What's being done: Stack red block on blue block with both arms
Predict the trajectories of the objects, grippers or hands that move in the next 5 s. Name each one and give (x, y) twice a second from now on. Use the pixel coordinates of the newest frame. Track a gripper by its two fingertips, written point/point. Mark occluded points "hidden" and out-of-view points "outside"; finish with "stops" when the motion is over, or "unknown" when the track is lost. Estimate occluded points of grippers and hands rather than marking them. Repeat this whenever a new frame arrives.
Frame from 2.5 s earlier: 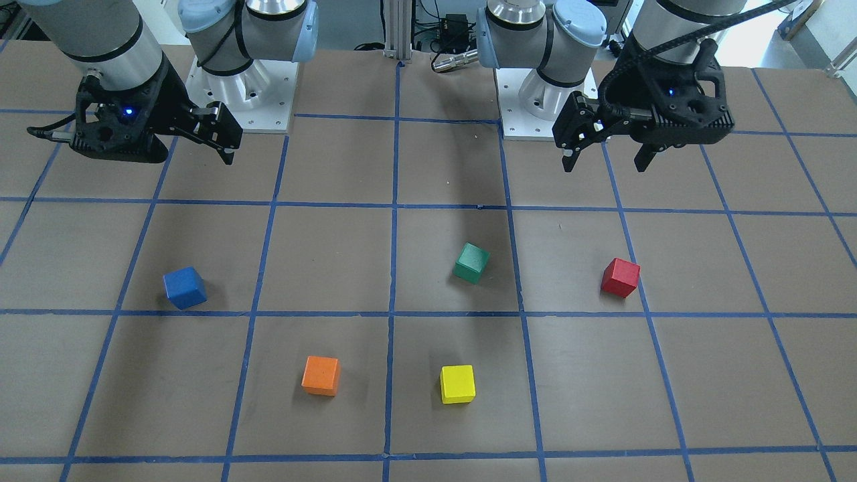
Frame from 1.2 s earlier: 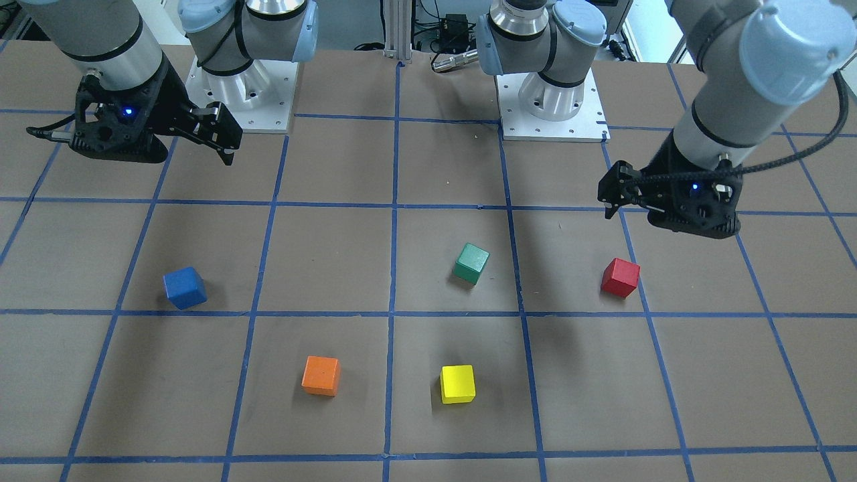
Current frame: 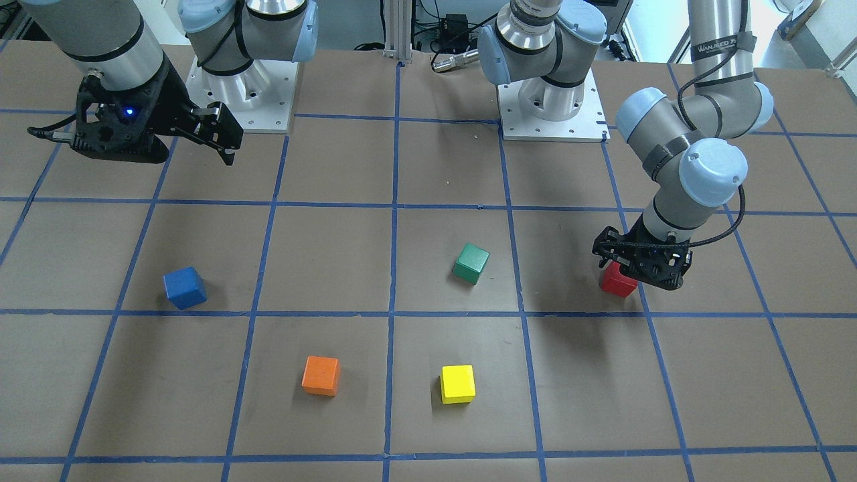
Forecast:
red block: (620, 277) (620, 277) (596, 282) (569, 287) (553, 291) hidden hidden (386, 304) stops
robot's left gripper: (648, 280)/(602, 265) (641, 286)/(598, 272) (630, 289)/(604, 281) (609, 295)/(580, 289) (526, 292)/(495, 290) (433, 286)/(403, 286) (406, 298)/(378, 297) (409, 307)/(368, 305) (466, 306)/(410, 302) (601, 239)/(536, 235) (640, 183)/(572, 182)
robot's right gripper: (230, 161)/(166, 156) (230, 161)/(166, 156) (230, 161)/(166, 156) (230, 161)/(166, 156) (230, 161)/(166, 157) (229, 161)/(166, 157) (229, 161)/(166, 157) (230, 161)/(166, 157) (229, 166)/(165, 162) (238, 206)/(175, 203) (297, 255)/(237, 251)

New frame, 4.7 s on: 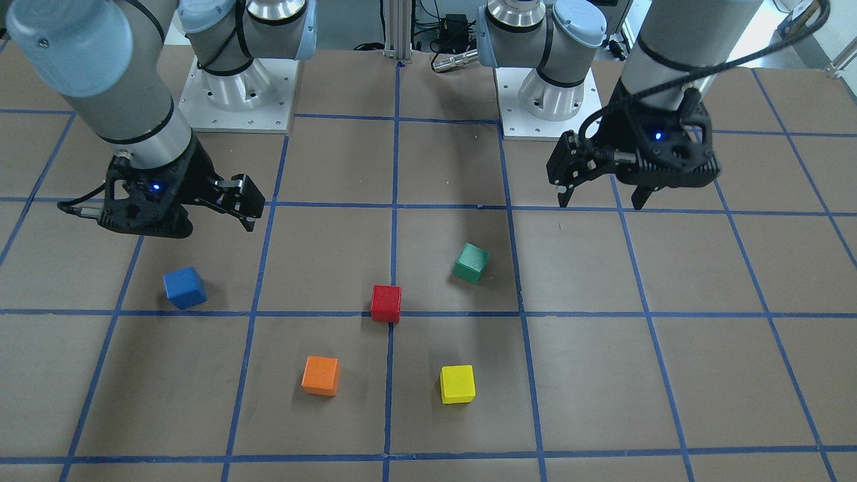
red block: (386, 304) (386, 304) (386, 304) (386, 304) (386, 304) (384, 304) (357, 298) (329, 292) (275, 281) (202, 266) (168, 264)
robot's left gripper: (629, 208)/(562, 205) (638, 184)/(571, 184) (627, 187)/(561, 185) (623, 184)/(557, 183) stops
robot's right gripper: (250, 225)/(189, 220) (324, 268)/(266, 266) (372, 285)/(317, 286) (393, 297)/(342, 300) (405, 306)/(356, 309) (405, 307)/(358, 310) (396, 311)/(367, 312) (369, 303)/(337, 303) (279, 284)/(243, 283) (214, 275)/(178, 278) (174, 265)/(140, 272)

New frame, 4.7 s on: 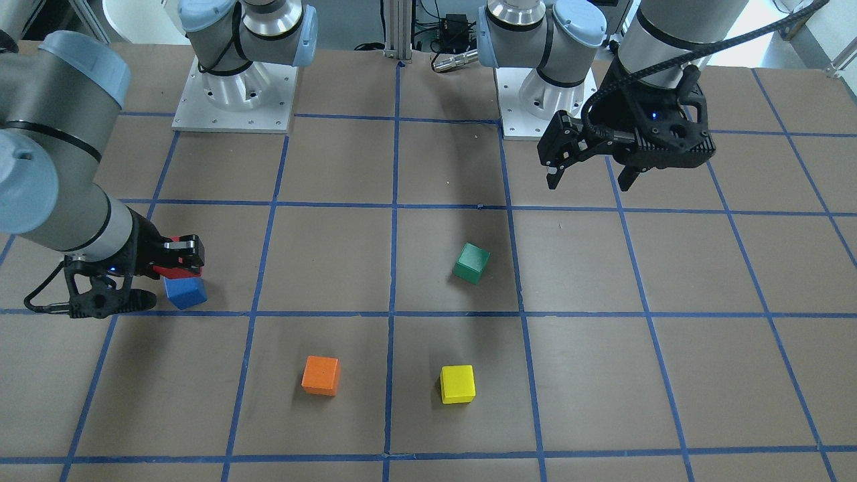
red block: (177, 261) (163, 266) (154, 271) (154, 278) (157, 282) (162, 282) (165, 281) (168, 279) stops
robot's right gripper: (198, 269)/(163, 273) (171, 269)/(138, 276) (176, 273)/(144, 281) (174, 282)/(141, 289) (176, 287)/(142, 294) (180, 288)/(148, 295) (183, 286)/(151, 294) (188, 283)/(157, 290) (190, 283)/(156, 290) (194, 278)/(140, 289) (179, 249)/(119, 255)

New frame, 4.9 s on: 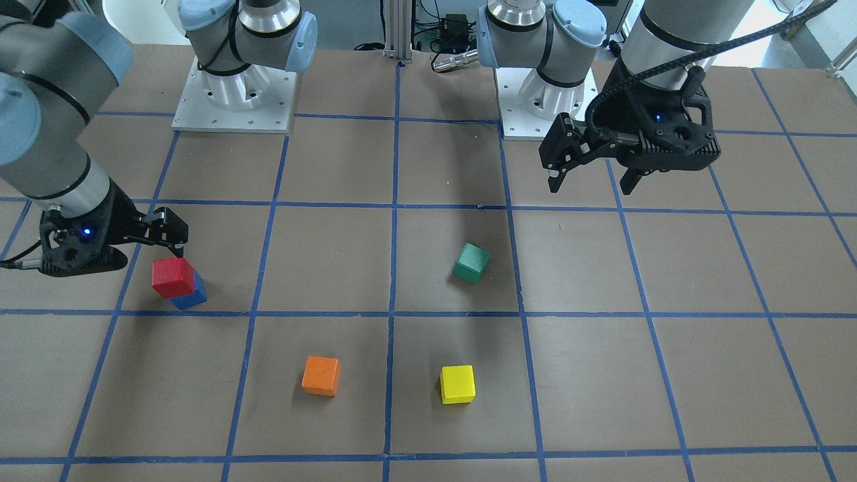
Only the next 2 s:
robot's right gripper: (180, 254)/(121, 262) (197, 212)/(133, 207) (226, 183)/(162, 176) (223, 175)/(159, 168) (213, 177)/(149, 168)

